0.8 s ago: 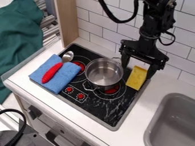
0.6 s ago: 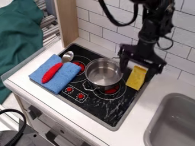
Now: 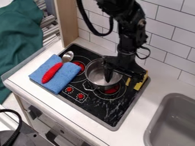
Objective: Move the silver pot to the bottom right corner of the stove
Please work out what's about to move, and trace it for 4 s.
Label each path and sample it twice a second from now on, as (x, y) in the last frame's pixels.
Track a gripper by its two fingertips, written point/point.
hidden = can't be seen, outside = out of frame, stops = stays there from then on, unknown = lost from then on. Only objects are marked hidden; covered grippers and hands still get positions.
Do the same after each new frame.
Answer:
silver pot: (104, 74) (104, 74) (103, 73) (94, 73) (102, 93) (112, 111) (111, 109) (110, 107) (110, 106)
black robot gripper: (108, 82)/(130, 91) (109, 84)/(124, 91) (112, 84)/(120, 88) (106, 84)/(112, 86) (117, 103)/(122, 105) (129, 121)/(135, 124) (127, 120)/(134, 123) (126, 119)/(133, 122) (125, 118)/(132, 121)

